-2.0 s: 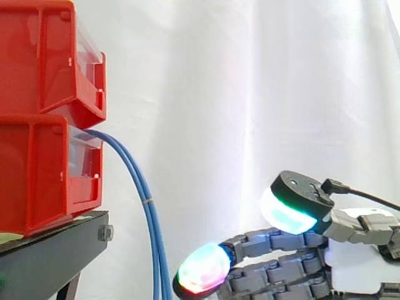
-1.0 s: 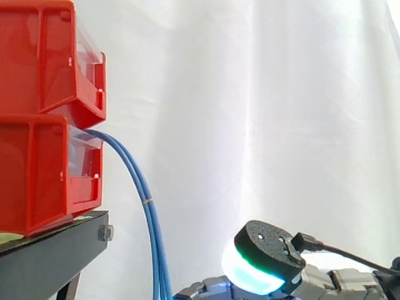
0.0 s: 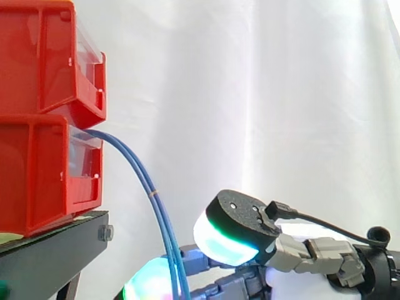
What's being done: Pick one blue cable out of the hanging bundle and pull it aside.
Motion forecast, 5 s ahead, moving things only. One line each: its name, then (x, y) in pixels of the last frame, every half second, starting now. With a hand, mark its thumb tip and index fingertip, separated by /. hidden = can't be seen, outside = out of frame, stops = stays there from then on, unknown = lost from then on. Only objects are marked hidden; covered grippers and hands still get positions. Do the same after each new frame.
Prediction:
blue cable: (154, 195) (170, 189) (190, 182) (212, 171) (214, 168) (218, 161) (220, 164) (221, 162) (222, 156) (223, 149) (229, 154)
tied bundle of blue cables: (154, 196) (169, 190) (190, 183) (210, 171) (214, 167) (217, 160) (219, 164) (220, 163) (186, 176) (143, 192) (148, 196)
five-fingered robot hand: (211, 247)/(148, 279) (215, 220)/(166, 253) (224, 203)/(183, 218) (228, 163)/(196, 193) (222, 152)/(198, 181) (230, 156)/(200, 166) (233, 145)/(198, 166) (222, 142)/(200, 165) (231, 157)/(201, 158) (245, 176)/(202, 151) (216, 122)/(200, 152)

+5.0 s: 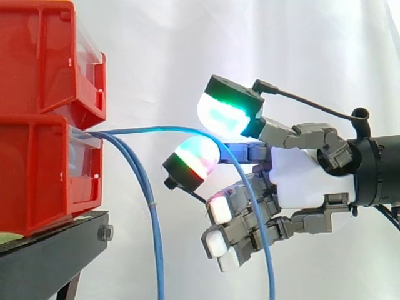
blue cable: (229, 154) (222, 159) (217, 160) (210, 161) (205, 163) (211, 165) (216, 162) (212, 156) (206, 152) (216, 156) (221, 157)
five-fingered robot hand: (216, 122)/(200, 152) (218, 142)/(200, 163) (213, 130)/(196, 166) (210, 144)/(188, 166) (212, 147)/(184, 167) (210, 124)/(186, 170) (209, 120)/(188, 163) (215, 142)/(185, 158) (221, 160)/(182, 156) (214, 129)/(188, 157) (219, 141)/(194, 157)

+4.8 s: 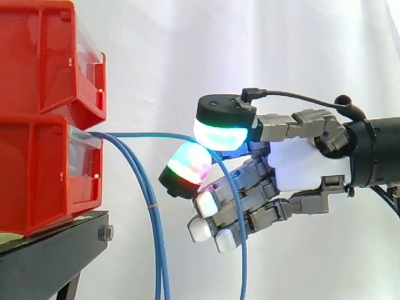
blue cable: (215, 156) (229, 158) (229, 157) (228, 155) (228, 154) (230, 154) (231, 154) (234, 156) (237, 158) (240, 157) (241, 155)
five-fingered robot hand: (215, 139)/(192, 158) (224, 144)/(197, 154) (224, 144)/(199, 154) (224, 144)/(202, 154) (223, 141)/(203, 155) (220, 137)/(205, 156) (217, 133)/(207, 158) (219, 134)/(209, 159) (220, 136)/(210, 159) (223, 135)/(212, 158) (226, 133)/(213, 156)

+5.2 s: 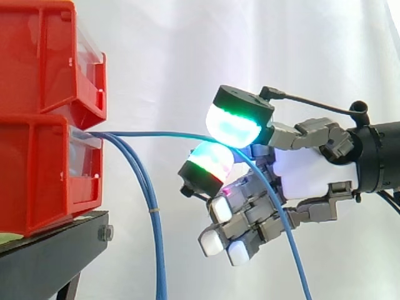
blue cable: (242, 156) (242, 161) (242, 167) (238, 181) (229, 201) (222, 210) stops
five-fingered robot hand: (227, 134)/(214, 157) (231, 141)/(218, 165) (236, 151)/(225, 176) (245, 170)/(235, 195) (258, 202)/(248, 226) (264, 218)/(252, 239) stops

